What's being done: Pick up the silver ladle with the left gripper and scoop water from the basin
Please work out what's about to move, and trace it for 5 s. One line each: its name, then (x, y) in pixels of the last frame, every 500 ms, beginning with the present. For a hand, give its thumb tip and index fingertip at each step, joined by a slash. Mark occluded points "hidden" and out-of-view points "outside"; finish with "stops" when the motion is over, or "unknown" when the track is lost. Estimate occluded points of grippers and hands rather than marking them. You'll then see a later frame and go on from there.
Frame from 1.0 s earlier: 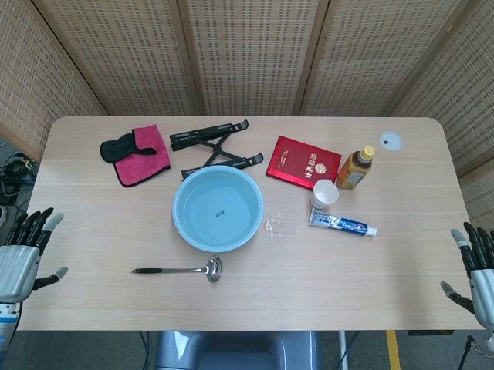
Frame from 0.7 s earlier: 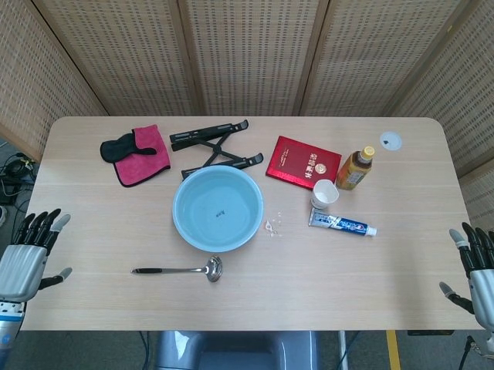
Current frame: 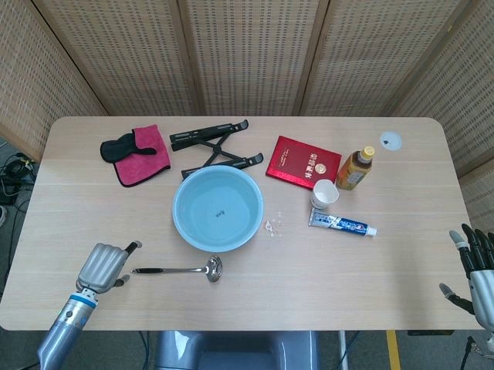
silver ladle with black handle: (181, 270) (181, 270) (181, 270) (181, 270) (181, 269) (182, 269) (179, 280) (178, 275) (185, 264) (191, 224) (197, 199)
left robot hand: (128, 277)/(140, 245) (145, 276)/(154, 259) (155, 277)/(163, 263) (159, 275)/(167, 264) (161, 274)/(168, 262) (162, 271)/(170, 260) (161, 271)/(167, 261) (157, 268)/(164, 257) (162, 257)/(170, 245) (167, 217)/(173, 205) (174, 193)/(181, 182)

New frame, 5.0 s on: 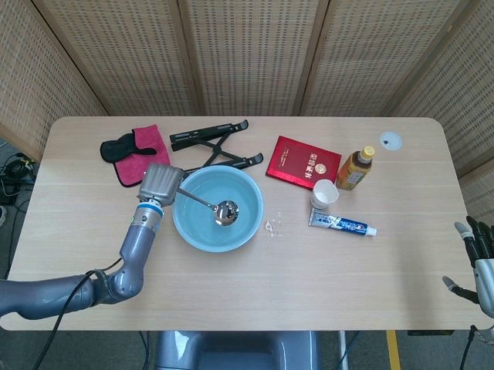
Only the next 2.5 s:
silver ladle with black handle: (197, 199) (205, 200) (210, 203) (213, 200) (209, 192) (201, 186)
left robot hand: (174, 193)/(181, 182) (188, 197)/(193, 186) (193, 199)/(199, 189) (195, 196)/(201, 185) (191, 188)/(197, 176) (181, 181)/(188, 170)
right robot hand: (444, 277)/(455, 223) (452, 274)/(466, 220) (453, 276)/(468, 222) (452, 276)/(466, 221) (446, 274)/(459, 220) (440, 274)/(452, 219)

